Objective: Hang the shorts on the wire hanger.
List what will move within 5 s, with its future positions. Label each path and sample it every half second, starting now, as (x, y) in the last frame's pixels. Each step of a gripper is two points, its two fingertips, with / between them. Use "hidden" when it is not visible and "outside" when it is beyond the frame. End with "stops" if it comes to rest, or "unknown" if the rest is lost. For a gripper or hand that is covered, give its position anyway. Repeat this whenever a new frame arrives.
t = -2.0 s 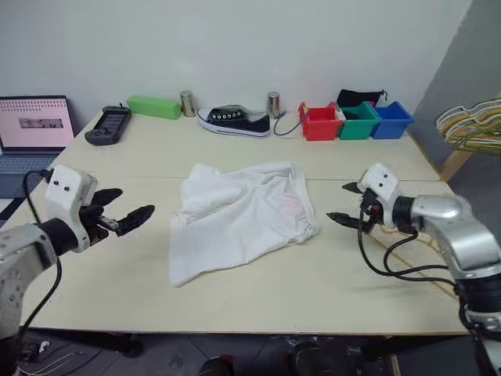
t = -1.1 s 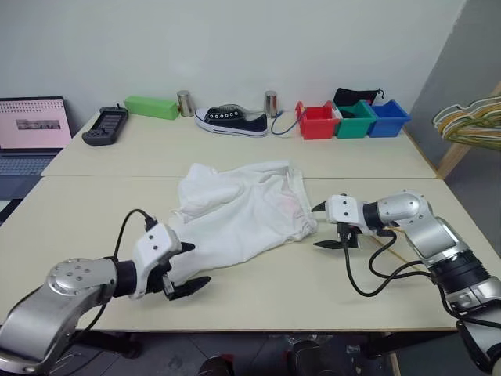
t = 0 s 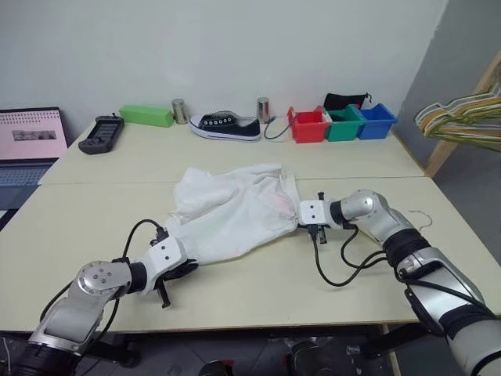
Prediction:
white shorts: (230, 215) (231, 216) (219, 149) (213, 139) (223, 216) (222, 237) (211, 245) (197, 251) (197, 253) (202, 250) (200, 250)
yellow wire hanger: (407, 247) (410, 246) (399, 241) (398, 240) (408, 244) (416, 249) (406, 244) (387, 233) (385, 233) (391, 250) (365, 222)
left gripper: (196, 261)/(199, 266) (177, 258)/(181, 263) (146, 118)/(147, 122) (141, 164)/(143, 168) (142, 270)/(145, 275) (149, 276)/(151, 297) (230, 239)/(232, 275) (302, 214)/(306, 252) (299, 218)/(303, 255) (296, 221)/(300, 259) (278, 201)/(284, 234)
right gripper: (298, 222)/(297, 227) (310, 219)/(309, 225) (278, 114)/(278, 118) (276, 159)/(275, 164) (287, 248)/(286, 253) (299, 269)/(306, 294) (353, 241)/(349, 271) (412, 230)/(398, 249) (408, 239)/(402, 248) (420, 249)/(417, 253) (393, 213)/(391, 217)

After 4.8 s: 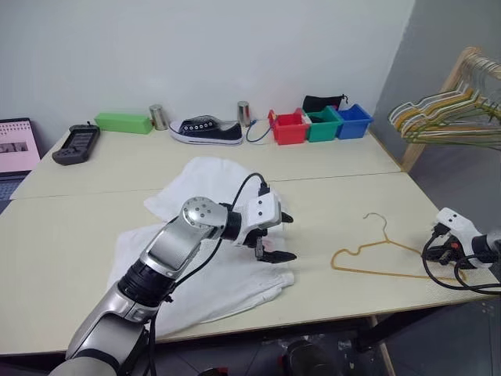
white shorts: (204, 249) (194, 252) (193, 252) stops
yellow wire hanger: (394, 255) (321, 171) (314, 157) (308, 143) (306, 133) (291, 130) (276, 127) (269, 125) (265, 139) (273, 168) (283, 174)
left gripper: (294, 220)/(297, 257) (254, 173)/(266, 201) (245, 167)/(255, 194) (235, 161)/(243, 188) (229, 161)/(236, 185) (233, 168)/(237, 186) (237, 176)/(239, 187) (236, 179)/(236, 185) (226, 173)/(226, 178) (228, 165)/(228, 170) (239, 167)/(239, 171)
right gripper: (423, 251)/(421, 255) (348, 156)/(346, 160) (340, 140)/(338, 144) (333, 124)/(331, 128) (331, 113)/(330, 118) (319, 107)/(317, 113) (306, 101)/(304, 108) (298, 110)/(294, 121) (306, 125)/(298, 149) (329, 142)/(321, 178) (334, 152)/(328, 179)

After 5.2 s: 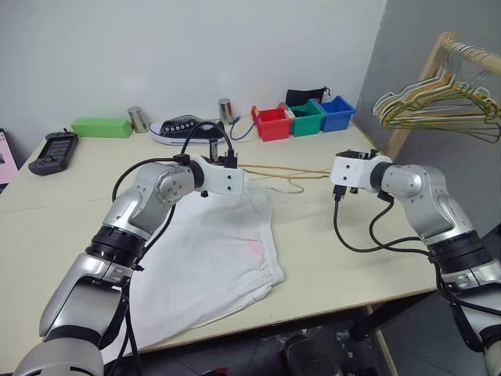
white shorts: (190, 254) (190, 254) (190, 254) (194, 253) (198, 253) (202, 252) (200, 251) (209, 247) stops
yellow wire hanger: (285, 175) (283, 170) (286, 172) (301, 198) (316, 230) (332, 263) (319, 257) (321, 266) (312, 247) (311, 244) (312, 237)
left gripper: (240, 168)/(240, 172) (240, 163)/(240, 168) (243, 147)/(239, 179) (232, 168)/(237, 199) (226, 202)/(238, 235) (221, 237)/(240, 271) (224, 237)/(241, 271) (222, 241)/(240, 275) (220, 237)/(237, 272) stops
right gripper: (335, 154)/(329, 177) (331, 168)/(330, 173) (332, 173)/(331, 178) (342, 224)/(340, 229) (349, 280)/(347, 285) (356, 337)/(354, 342) (344, 327)/(342, 331) (341, 335)/(339, 340) (315, 301)/(313, 305) (317, 300)/(315, 304) (326, 296)/(325, 300)

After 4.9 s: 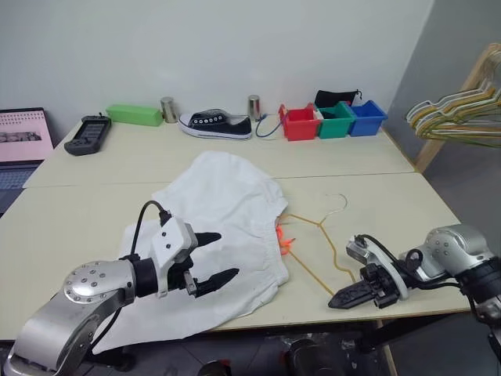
white shorts: (204, 249) (213, 244) (214, 239) (205, 239) (195, 245) (190, 248) (190, 248) (190, 253) (188, 257) (189, 253) (189, 252)
yellow wire hanger: (313, 241) (307, 221) (294, 169) (255, 172) (242, 166) (236, 165) (237, 164) (243, 168) (230, 186) (220, 177) (219, 177)
left gripper: (222, 236)/(240, 270) (221, 240)/(240, 274) (212, 182)/(229, 218) (191, 123)/(199, 163) (200, 140)/(203, 177) (197, 152)/(202, 174) (199, 166)/(203, 173) (210, 179)/(214, 185) (188, 195)/(192, 201) (179, 192)/(183, 198) (178, 194)/(182, 200)
right gripper: (330, 302)/(328, 305) (314, 272)/(312, 276) (311, 218)/(309, 221) (297, 190)/(297, 194) (291, 181)/(290, 185) (287, 179)/(287, 183) (289, 177)/(287, 185) (297, 174)/(288, 206) (308, 163)/(297, 195) (264, 220)/(259, 229) (258, 219)/(255, 223)

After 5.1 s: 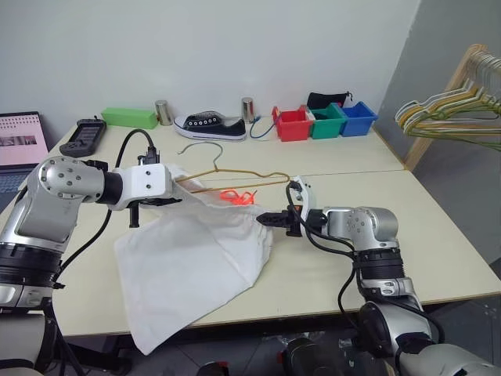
white shorts: (189, 252) (197, 255) (210, 252) (222, 245) (254, 208) (254, 209) (255, 211) (255, 211) (256, 211) (260, 210) (278, 199)
yellow wire hanger: (219, 178) (217, 186) (219, 197) (221, 205) (243, 180) (247, 187) (251, 192) (251, 192) (252, 192) (258, 186) (303, 175)
left gripper: (179, 194)/(182, 201) (177, 203)/(181, 209) (176, 212)/(179, 219) (168, 215)/(171, 220) (202, 196)/(205, 201) (205, 200)/(209, 206) (208, 204)/(212, 210) (207, 204)/(211, 210) (207, 202)/(211, 208) (210, 174)/(218, 212) (233, 159)/(246, 197)
right gripper: (258, 215)/(256, 219) (274, 214)/(272, 218) (287, 205)/(284, 209) (282, 186)/(278, 192) (261, 181)/(259, 187) (283, 185)/(281, 201) (299, 188)/(297, 214) (297, 190)/(297, 201) (297, 192)/(297, 197) (305, 193)/(305, 197) (329, 210)/(327, 215)

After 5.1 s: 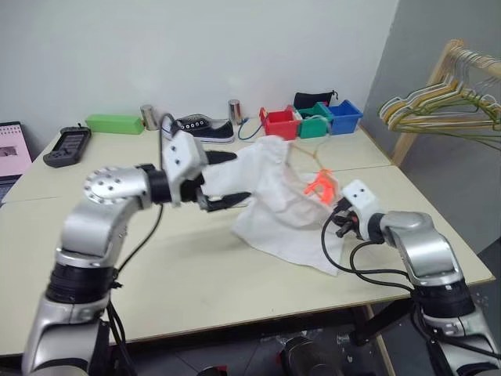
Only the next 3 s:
white shorts: (282, 197) (382, 190) (451, 189) (452, 187) (448, 184) (456, 191) (478, 237)
yellow wire hanger: (312, 172) (428, 163) (497, 153) (492, 153) (489, 154) (496, 156) hidden
left gripper: (237, 156)/(251, 194) (318, 146)/(337, 184) (369, 129)/(391, 170) (371, 128)/(391, 169) (360, 135)/(380, 174) (305, 143)/(328, 173) (202, 177)/(237, 185)
right gripper: (333, 214)/(331, 219) (430, 202)/(426, 206) (485, 185)/(481, 188) (479, 181)/(475, 184) (483, 157)/(455, 181) (454, 140)/(391, 174) (365, 174)/(310, 176)

